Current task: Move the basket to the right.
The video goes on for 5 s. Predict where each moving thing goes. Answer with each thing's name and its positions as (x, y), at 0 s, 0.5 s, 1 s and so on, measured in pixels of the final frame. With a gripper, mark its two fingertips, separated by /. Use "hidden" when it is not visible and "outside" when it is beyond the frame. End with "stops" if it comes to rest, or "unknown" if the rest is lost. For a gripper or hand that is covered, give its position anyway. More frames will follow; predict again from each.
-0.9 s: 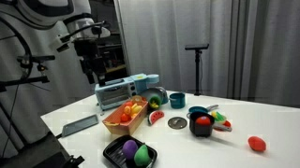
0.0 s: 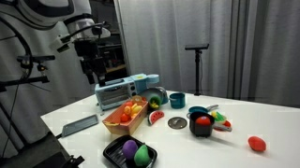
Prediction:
gripper: (103, 85)/(93, 84) (103, 85)/(93, 84) (104, 85)/(94, 84) (117, 86)/(106, 84) (129, 92)/(118, 91) (132, 95)/(121, 95) (135, 99)/(124, 98) (141, 107)/(130, 105) (143, 113)/(133, 111) (144, 117)/(135, 116) (143, 116)/(140, 115)

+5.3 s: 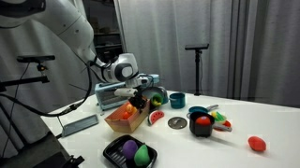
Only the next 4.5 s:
basket of toy fruit with red checkered lining: (128, 115) (130, 110) (138, 104) (149, 105) (157, 108) (155, 113) (150, 117) (147, 118) stops
toy pineapple with green leaves: (154, 102) (154, 100) hidden hidden (133, 107) (133, 106) hidden hidden hidden hidden
grey plate: (152, 97) (151, 97) hidden hidden (140, 109) (141, 108) (144, 106) (145, 105) (145, 105) hidden
toy watermelon slice: (156, 117) (156, 117) (156, 117) (156, 118) (156, 118) (154, 120) (149, 123) (147, 124) (147, 124) hidden
gripper: (142, 113)/(139, 113) (143, 107)/(140, 107) (147, 103)/(145, 102) (153, 104)/(151, 103) (158, 109)/(158, 107) (149, 113)/(151, 112) (138, 116)/(140, 115) (136, 117)/(139, 116) (138, 118)/(141, 117) (137, 123)/(142, 120)

